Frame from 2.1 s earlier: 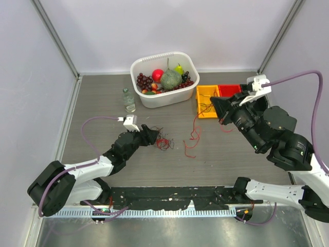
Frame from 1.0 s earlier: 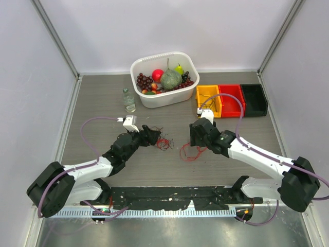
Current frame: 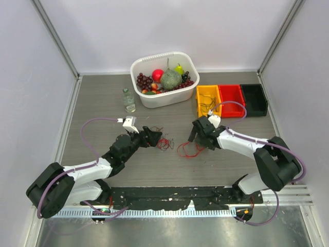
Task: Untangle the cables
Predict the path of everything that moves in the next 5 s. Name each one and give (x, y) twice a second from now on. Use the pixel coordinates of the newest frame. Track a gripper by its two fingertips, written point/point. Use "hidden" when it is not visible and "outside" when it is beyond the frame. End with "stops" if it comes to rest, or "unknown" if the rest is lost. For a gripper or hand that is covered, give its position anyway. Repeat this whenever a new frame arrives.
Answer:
red cable: (191, 149) (199, 138) (205, 129) hidden hidden (230, 104) stops
robot's left gripper: (149, 131)/(161, 132) (149, 131)/(161, 132) (148, 131)/(160, 132) (147, 131)/(159, 132) (146, 132)/(158, 133) (147, 133)/(159, 134) (148, 134)/(160, 134) (148, 133)/(158, 132) (151, 133)/(162, 132) (152, 134)/(162, 133) (156, 132)/(163, 132)
robot's right gripper: (192, 140)/(207, 145) (202, 139)/(203, 139) (227, 109)/(228, 110) (255, 88)/(256, 89) (236, 96)/(237, 96) (233, 97)/(237, 100) (230, 95)/(240, 101) (173, 134)/(182, 134) (170, 138)/(175, 139) (170, 140)/(172, 140) (170, 140)/(170, 140)

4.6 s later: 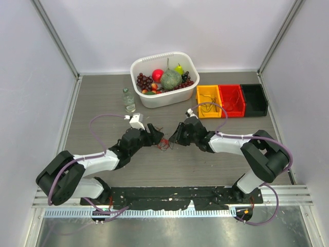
red cable: (163, 143) (163, 143) (169, 140) (171, 134) (174, 140) (172, 144) (172, 144) (171, 144) (175, 145) (205, 132) (186, 145)
black cable: (167, 142) (167, 142) (177, 134) (191, 115) (195, 138) (184, 158) (184, 160) (184, 160) (194, 143) (210, 134) (195, 133)
brown cable: (158, 135) (158, 136) (164, 138) (166, 139) (164, 141) (162, 145) (162, 145) (162, 145) (160, 150) stops
robot's left gripper: (153, 134)/(163, 133) (158, 131)/(163, 130) (167, 134)/(168, 134) (169, 133)/(169, 133) (168, 134)/(169, 133) (161, 138)/(166, 138) (158, 136)/(168, 136) (171, 138)/(180, 140) (168, 137)/(176, 138) (161, 139)/(173, 140) (163, 133)/(174, 139)
robot's right gripper: (170, 140)/(172, 141) (171, 139)/(171, 139) (178, 125)/(178, 125) (215, 96)/(215, 96) (261, 89)/(261, 89) (210, 112)/(212, 112) (190, 153)/(202, 152) (189, 152)/(189, 152) (195, 125)/(195, 125) (205, 117)/(205, 117) (194, 120)/(194, 120)

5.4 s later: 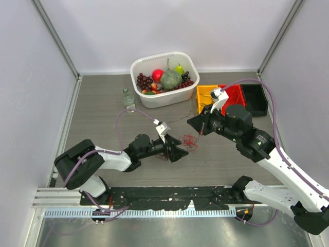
black cable: (188, 121) (190, 126) (211, 140) (215, 147) (215, 150) (211, 151) (210, 144) hidden hidden hidden (254, 102)
robot's left gripper: (181, 142)/(188, 152) (173, 138)/(181, 146) (157, 133)/(170, 138) stops
robot's right gripper: (188, 120)/(188, 120) (198, 118)/(198, 118) (223, 124)/(223, 124) (215, 139)/(227, 142) (208, 145)/(221, 149) (213, 155)/(215, 155) (227, 114)/(227, 114) (260, 100)/(260, 100) (254, 97)/(258, 99) (256, 96)/(266, 103) (197, 123)/(207, 125)

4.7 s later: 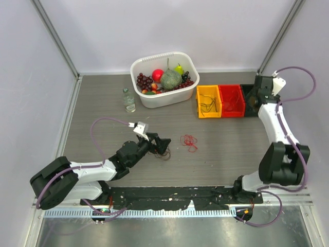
red cable: (189, 143) (189, 143) (189, 143) (188, 141) (185, 137) (182, 141) (180, 141) (180, 144) (180, 147) stops
robot's left gripper: (157, 133)/(170, 139) (158, 134)/(171, 140) (161, 135)/(173, 140) (162, 135)/(174, 140) (172, 140)/(181, 148) (172, 138)/(177, 142) (171, 140)/(175, 144) (173, 141)/(173, 141) (175, 142)/(175, 142) stops
robot's right gripper: (250, 101)/(260, 108) (192, 137)/(202, 138) (189, 147)/(197, 147) (191, 147)/(191, 147) (186, 144)/(186, 144) (182, 147)/(182, 147) (180, 147)/(180, 147) (182, 149)/(188, 147) (191, 139)/(199, 139) (185, 148)/(191, 150) (183, 153)/(187, 158)

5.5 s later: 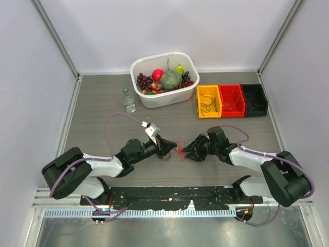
red cable: (180, 149) (182, 149) (184, 148) (184, 146) (185, 147) (186, 145) (184, 139) (172, 133) (170, 134) (167, 137) (181, 139)
robot's left gripper: (176, 144)/(176, 144) (177, 144)/(177, 144) (177, 143)/(182, 152) (165, 137)/(172, 144) (179, 144)/(182, 148) (184, 149)/(184, 149) (171, 137)/(171, 137) (119, 133)/(119, 133) (96, 136)/(96, 136) (64, 139)/(64, 138) (131, 116)/(131, 116)
robot's right gripper: (182, 151)/(185, 156) (182, 152)/(182, 152) (187, 136)/(187, 136) (186, 134)/(186, 134) (185, 135)/(185, 135) (185, 135)/(185, 135) (212, 121)/(213, 121) (247, 120)/(247, 120) (268, 121)/(269, 121) (278, 121)/(278, 121) (262, 115)/(262, 115)

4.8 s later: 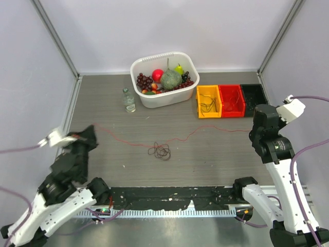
red cable: (172, 138) (203, 140) (200, 144) (198, 146) (198, 148) (198, 148) (196, 147) (195, 145) hidden (229, 105) (229, 105)
robot's left gripper: (94, 124)/(94, 124) (190, 129)/(190, 129) (193, 136)/(194, 136) (191, 141)/(193, 141) (188, 139)/(195, 142) (175, 133)/(185, 137) (174, 132)/(183, 136) (171, 132)/(181, 136) (167, 130)/(179, 134) stops
robot's right gripper: (272, 117)/(272, 117) (242, 115)/(242, 115) (214, 136)/(214, 136) (204, 142)/(210, 145) (202, 141)/(212, 146) (198, 142)/(210, 145) (193, 145)/(206, 144) (200, 141)/(201, 141) (234, 100)/(235, 100) (242, 91)/(243, 92) (231, 98)/(231, 98)

